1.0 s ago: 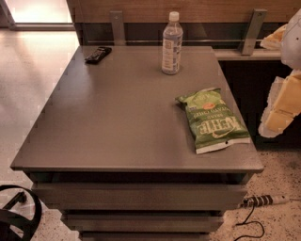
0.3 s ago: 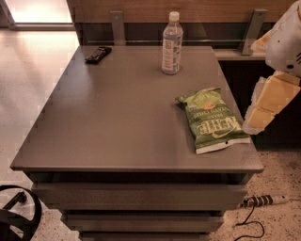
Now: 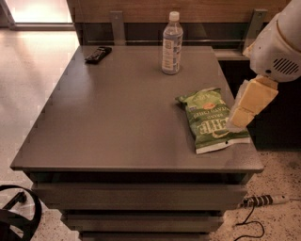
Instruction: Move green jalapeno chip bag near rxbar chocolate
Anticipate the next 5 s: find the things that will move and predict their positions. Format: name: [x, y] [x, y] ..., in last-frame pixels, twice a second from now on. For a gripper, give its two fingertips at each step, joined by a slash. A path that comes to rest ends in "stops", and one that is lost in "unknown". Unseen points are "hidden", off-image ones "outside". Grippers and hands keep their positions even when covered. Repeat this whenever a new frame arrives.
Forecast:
green jalapeno chip bag: [213, 120] [213, 120] [213, 120] [213, 120] [212, 120] [212, 119] [212, 115] [212, 115] [204, 109] [180, 97] [159, 88]
robot gripper with yellow fingers: [232, 128]/[245, 53] [212, 124]/[234, 61] [196, 121]/[224, 69] [194, 132]/[225, 86] [195, 138]/[225, 97] [195, 139]/[220, 106] [198, 134]/[208, 120] [198, 134]/[207, 121] [191, 127]/[199, 115] [171, 116]/[178, 105] [150, 107]/[159, 96]

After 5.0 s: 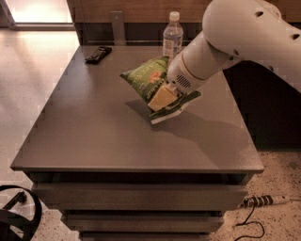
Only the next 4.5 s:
green jalapeno chip bag: [159, 88] [145, 73] [137, 63] [129, 61] [122, 59] [118, 55] [115, 52] [113, 52] stops
robot gripper with yellow fingers: [150, 107]/[159, 96] [138, 92]/[146, 82] [130, 83]/[138, 73] [124, 80]/[132, 71] [119, 76]/[126, 68] [115, 71]/[122, 63] [112, 68]/[118, 61] [109, 68]/[115, 60] stops

